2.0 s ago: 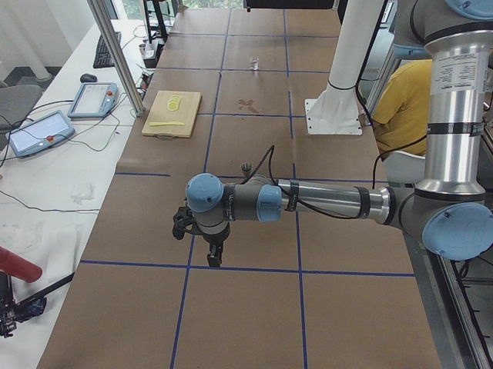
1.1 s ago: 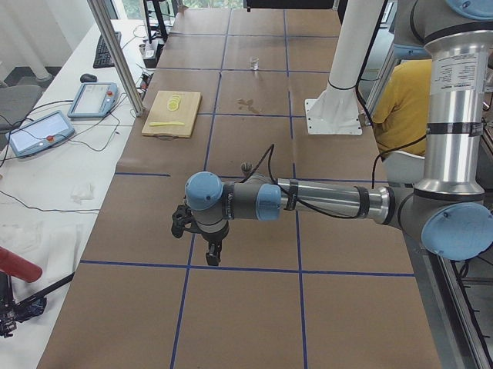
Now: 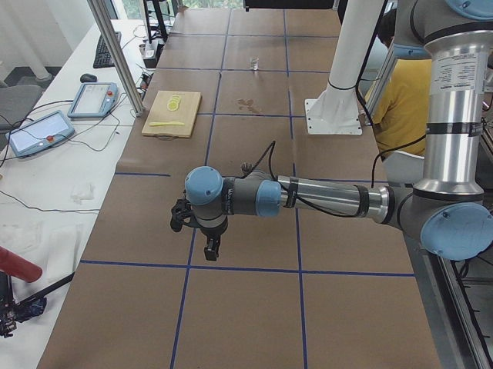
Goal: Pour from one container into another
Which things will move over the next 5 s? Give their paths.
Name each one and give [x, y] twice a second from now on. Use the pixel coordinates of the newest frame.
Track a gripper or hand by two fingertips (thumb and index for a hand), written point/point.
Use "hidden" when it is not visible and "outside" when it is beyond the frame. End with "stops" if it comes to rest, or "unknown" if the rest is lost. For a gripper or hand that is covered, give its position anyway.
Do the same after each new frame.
robot's left gripper: [215, 255]/[221, 228] [215, 255]/[221, 228] [215, 255]/[221, 228] [215, 255]/[221, 228] [206, 246]/[216, 221] [211, 218]/[217, 194] [223, 185]/[231, 166] [244, 172]/[250, 154] [259, 175]/[262, 157] [262, 175]/[263, 157] [261, 180]/[263, 163]

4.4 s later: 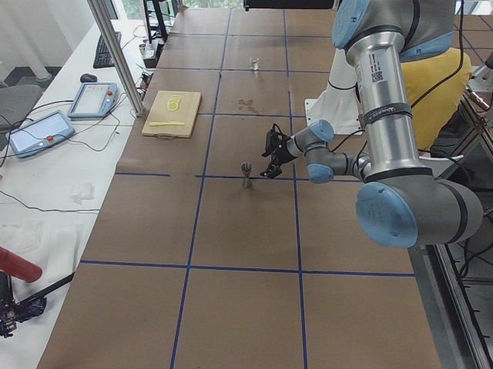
robot's left gripper: [261, 175]/[263, 157] [262, 179]/[263, 162] [256, 186]/[258, 169] [254, 186]/[256, 169] [252, 187]/[254, 171] [251, 182]/[253, 166] [248, 182]/[249, 166] [242, 181]/[244, 165] [239, 183]/[241, 167] [238, 185]/[240, 170] [237, 183]/[238, 171]

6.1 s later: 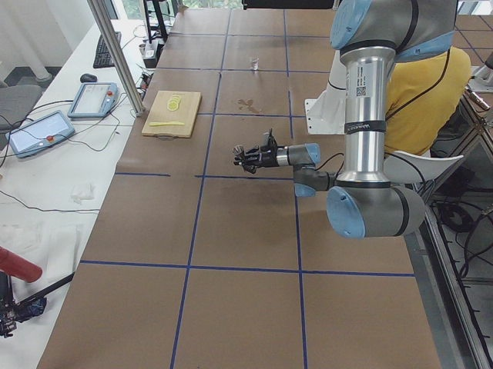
metal jigger: [240, 155] [240, 151] [242, 139] [244, 126] [245, 115] [244, 113] [243, 110] stops
hand on the left: outside outside outside outside [406, 81]/[402, 77] [402, 88]/[398, 84] [398, 95]/[394, 90] [394, 98]/[390, 94] [392, 98]/[388, 94] [394, 94]/[390, 90] [398, 89]/[393, 85]
hand on the right: outside outside outside outside [407, 79]/[403, 75] [402, 85]/[399, 81] [398, 91]/[394, 87] [394, 94]/[390, 91] [391, 96]/[387, 93] [393, 92]/[389, 88] [397, 86]/[393, 81]
robot's left gripper: [234, 164]/[235, 161] [234, 157]/[235, 154] [237, 151]/[239, 147] [238, 134]/[240, 131] [238, 117]/[240, 115] [237, 113]/[239, 111] [235, 113]/[237, 111] stops
robot's right gripper: [246, 13]/[244, 8] [242, 11]/[239, 6] [236, 9]/[232, 4] [232, 15]/[227, 9] [232, 23]/[227, 18] [238, 32]/[234, 28] [244, 42]/[241, 37] [254, 53]/[252, 46] [261, 58]/[259, 51] [261, 62]/[260, 55] [261, 67]/[260, 59]

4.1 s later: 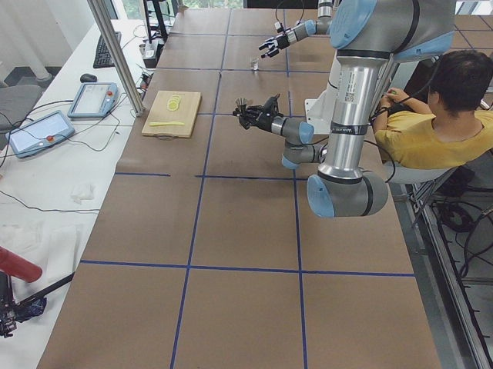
hand on the left: [391, 98]/[387, 94] [395, 93]/[391, 88] [399, 87]/[394, 83] stops
hand on the right: [390, 96]/[386, 93] [394, 90]/[390, 86] [398, 85]/[395, 80] [398, 81]/[395, 76] [398, 78]/[393, 73] [401, 75]/[398, 70] [405, 72]/[403, 67] outside outside outside outside
robot's right gripper: [261, 59]/[259, 52] [261, 63]/[260, 55] [261, 69]/[260, 61] [260, 71]/[259, 63] [257, 69]/[256, 61] [255, 71]/[255, 62] [254, 70]/[254, 62] [254, 71]/[253, 62] [253, 71]/[253, 63] [252, 71]/[252, 65] [250, 69]/[250, 64]

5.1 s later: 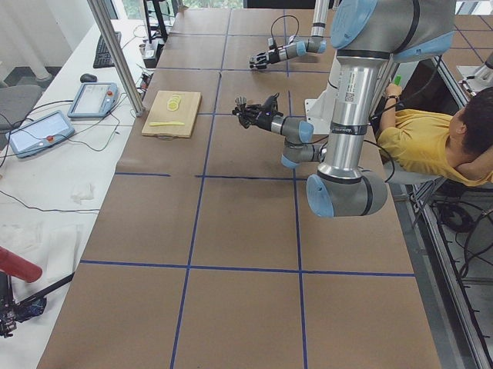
metal jigger: [241, 108] [241, 109] [241, 110] [238, 108] [236, 107] [236, 102] [239, 93] [242, 88] [246, 85] [251, 84] [255, 83]
robot's left gripper: [233, 112]/[235, 110] [233, 114]/[235, 111] [233, 115]/[235, 113] [233, 113]/[235, 111] [230, 113]/[232, 111] [230, 104]/[233, 103] [234, 96]/[237, 95] [239, 91]/[242, 90] [245, 89]/[248, 88] [251, 87]/[254, 86] [251, 86]/[254, 85]

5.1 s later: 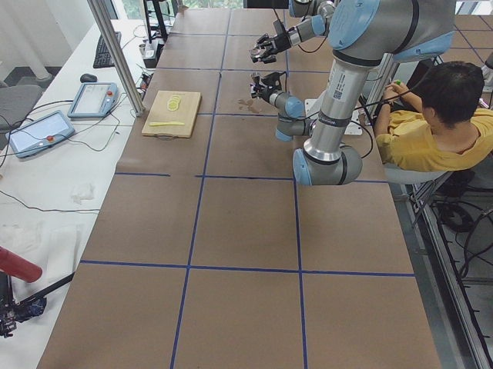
hand on the right: [394, 88]/[389, 85] [397, 88]/[393, 85] [400, 88]/[397, 85] [403, 88]/[400, 85] [402, 88]/[399, 85] [401, 88]/[398, 85] [401, 88]/[397, 85] [397, 91]/[393, 88] [392, 94]/[388, 91] stops

